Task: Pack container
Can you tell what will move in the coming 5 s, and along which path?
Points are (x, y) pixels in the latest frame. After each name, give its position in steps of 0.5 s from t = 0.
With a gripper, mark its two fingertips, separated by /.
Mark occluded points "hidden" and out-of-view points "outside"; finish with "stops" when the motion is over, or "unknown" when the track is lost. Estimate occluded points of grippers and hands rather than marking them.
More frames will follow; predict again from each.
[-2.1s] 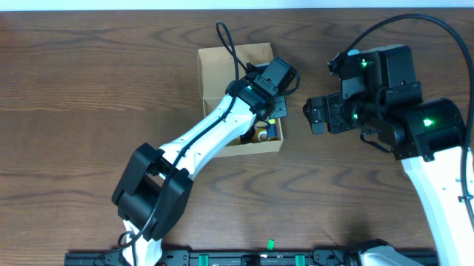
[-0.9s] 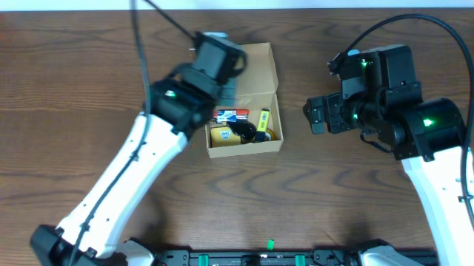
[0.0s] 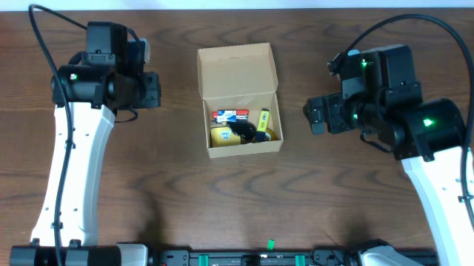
cardboard box with hinged lid: (240, 100) (240, 100) (240, 100) (240, 100) (240, 100) (241, 98) (242, 105) (242, 117) (243, 125) stops
robot's left gripper: (151, 92)/(151, 92) (162, 78)/(163, 78) (173, 62)/(174, 62) (186, 62)/(186, 62) (207, 66)/(207, 66) (208, 64)/(209, 64) (206, 52)/(207, 52) (199, 72)/(199, 72) (189, 95)/(189, 95) (207, 111)/(208, 111) (211, 132)/(211, 132)
robot's right gripper: (306, 109)/(347, 99) (305, 105)/(346, 95) (315, 58)/(315, 58) (303, 52)/(303, 52) (273, 71)/(273, 71) (269, 67)/(269, 67) (272, 57)/(272, 57) (267, 91)/(267, 91) (277, 117)/(277, 117) (276, 135)/(276, 135) (276, 139)/(276, 139)

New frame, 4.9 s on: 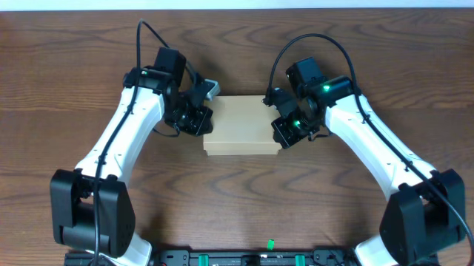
robot's left gripper: (211, 130)/(211, 130) (212, 138)/(213, 138) (212, 138)/(213, 138) (194, 117)/(195, 118) (166, 126)/(202, 149) (162, 125)/(199, 148) (107, 143)/(153, 152) (123, 175)/(161, 174) (130, 180)/(166, 179) (143, 178)/(177, 181) (144, 178)/(178, 181)
robot's right gripper: (276, 139)/(276, 139) (276, 139)/(276, 139) (276, 139)/(276, 139) (286, 120)/(287, 120) (287, 144)/(321, 114) stops

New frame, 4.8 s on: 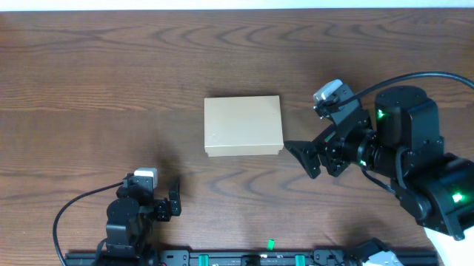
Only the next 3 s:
robot's right gripper: (286, 144)/(321, 114) (286, 144)/(321, 114) (314, 162)/(355, 130) (293, 198)/(324, 167) (283, 203)/(309, 175) stops

